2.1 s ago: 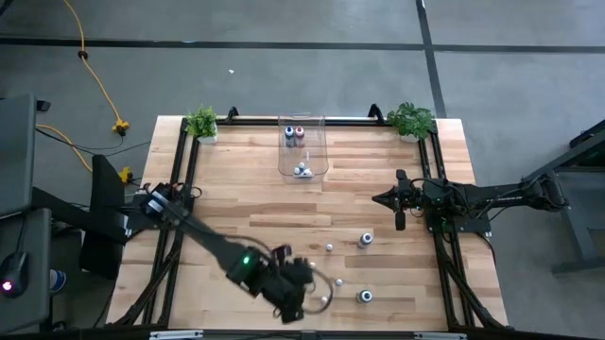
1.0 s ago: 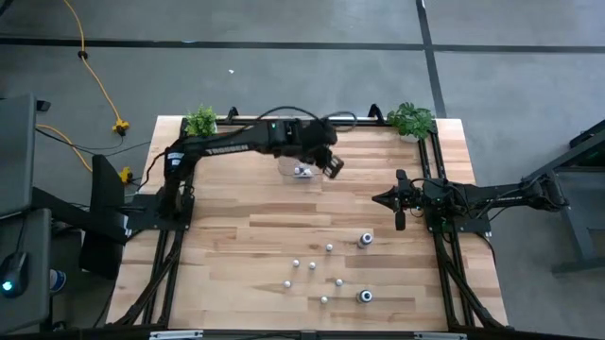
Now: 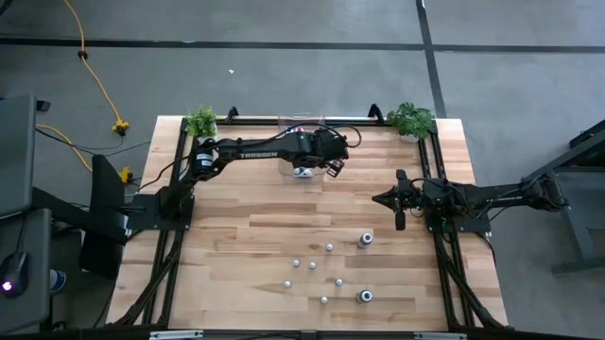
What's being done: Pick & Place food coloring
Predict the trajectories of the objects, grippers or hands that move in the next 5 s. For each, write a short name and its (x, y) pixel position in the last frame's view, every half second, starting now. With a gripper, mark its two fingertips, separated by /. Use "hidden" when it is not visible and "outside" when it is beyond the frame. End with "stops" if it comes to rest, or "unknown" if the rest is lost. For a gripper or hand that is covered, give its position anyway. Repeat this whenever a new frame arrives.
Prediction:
left gripper: (322, 157)/(318, 161) (318, 159)/(313, 163) (318, 164)/(312, 168) (320, 166)/(314, 169) (320, 167)/(315, 171) (320, 167)/(315, 171) (323, 168)/(314, 175) (324, 164)/(315, 172) (321, 157)/(309, 163) (306, 179)/(296, 189) (290, 200)/(284, 214)

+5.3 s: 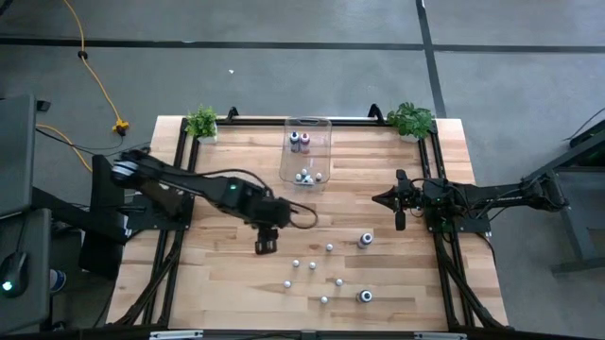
left gripper: (281, 213)/(276, 230) (283, 233)/(277, 248) (286, 252)/(279, 267) (288, 268)/(279, 283) (286, 273)/(278, 288) (289, 274)/(280, 289) (290, 274)/(282, 289) stops

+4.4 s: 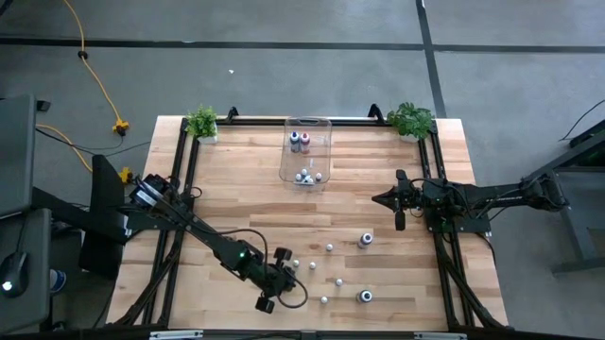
small white-capped bottle: hidden hidden hidden hidden hidden hidden hidden hidden (297, 266) (306, 227) (312, 170)
left gripper: (293, 276)/(285, 290) (293, 276)/(285, 289) (292, 276)/(285, 289) (292, 277)/(285, 288) (290, 279)/(285, 286) (290, 280)/(285, 286) (291, 279)/(287, 286) (294, 274)/(292, 281) (297, 262)/(298, 269) (304, 223)/(306, 231) (311, 166)/(313, 174)

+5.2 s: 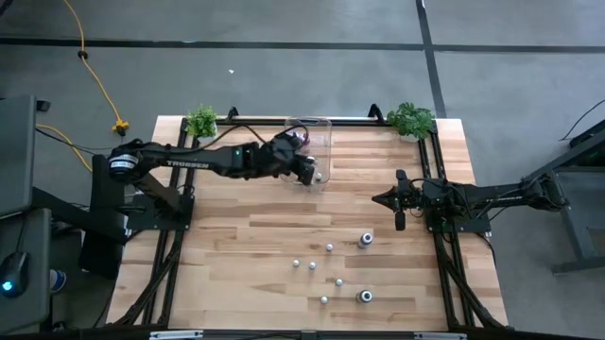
left gripper: (309, 155)/(311, 162) (302, 157)/(301, 164) (298, 159)/(295, 165) (300, 163)/(296, 170) (298, 162)/(294, 168) (296, 160)/(292, 166) (297, 159)/(292, 165) (300, 159)/(294, 163) (301, 159)/(295, 163) (302, 161)/(296, 165) (302, 166)/(296, 170)

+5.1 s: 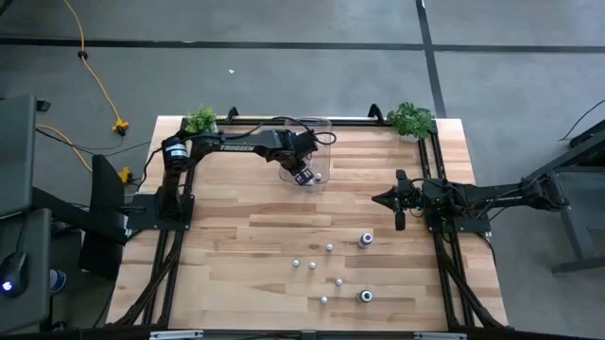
left gripper: (302, 167)/(296, 171) (302, 167)/(295, 172) (304, 166)/(294, 172) (305, 164)/(292, 173) (306, 159)/(293, 167) (305, 162)/(292, 168) (303, 193)/(290, 197) (306, 231)/(296, 239) (309, 247)/(300, 257) (308, 251)/(300, 261) (308, 254)/(299, 265)

